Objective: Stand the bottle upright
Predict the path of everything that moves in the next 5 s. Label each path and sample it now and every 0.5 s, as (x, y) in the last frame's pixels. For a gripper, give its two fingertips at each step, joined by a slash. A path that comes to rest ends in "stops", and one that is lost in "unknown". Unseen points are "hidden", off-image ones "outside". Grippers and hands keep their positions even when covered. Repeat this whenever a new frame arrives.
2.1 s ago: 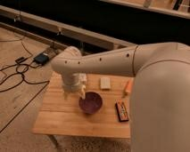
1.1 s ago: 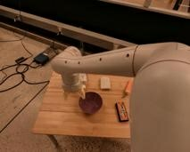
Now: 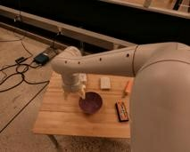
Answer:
robot's right gripper: (66, 100)/(84, 98) (66, 100)/(84, 98) (66, 100)/(84, 98) (66, 100)/(84, 98) (68, 97)/(86, 95) (74, 88)/(91, 85) (79, 77)/(94, 74) (82, 75)/(96, 73) (80, 76)/(94, 74) (79, 77)/(93, 74) (78, 77)/(91, 74)

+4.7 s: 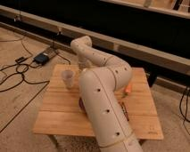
small white bottle: (83, 80) (83, 80) (83, 80) (83, 80) hidden hidden hidden hidden (83, 75) (83, 73) (82, 73)
robot's right gripper: (79, 77)/(92, 74) (78, 77)/(91, 74) (77, 78)/(90, 76) (77, 80)/(90, 77) (76, 81)/(89, 78) (76, 82)/(89, 79) (81, 81)/(84, 80) (84, 78)/(85, 78) (84, 75)/(85, 75) (84, 72)/(85, 72) (82, 73)/(83, 73)

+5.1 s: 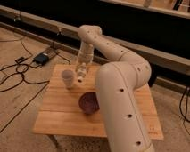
small white bottle: (82, 73) (84, 72) (86, 72) (87, 71) (87, 71) (86, 71) (87, 72) (89, 74) (91, 75) (92, 75) (93, 75)
robot's right gripper: (82, 73)/(83, 73) (87, 73)/(88, 73) (89, 72)/(90, 73) (88, 73)/(89, 73) (88, 72)/(89, 73) (87, 73)/(88, 74) (88, 75)/(89, 76) (89, 78)/(90, 79) (90, 79)/(91, 80) stops

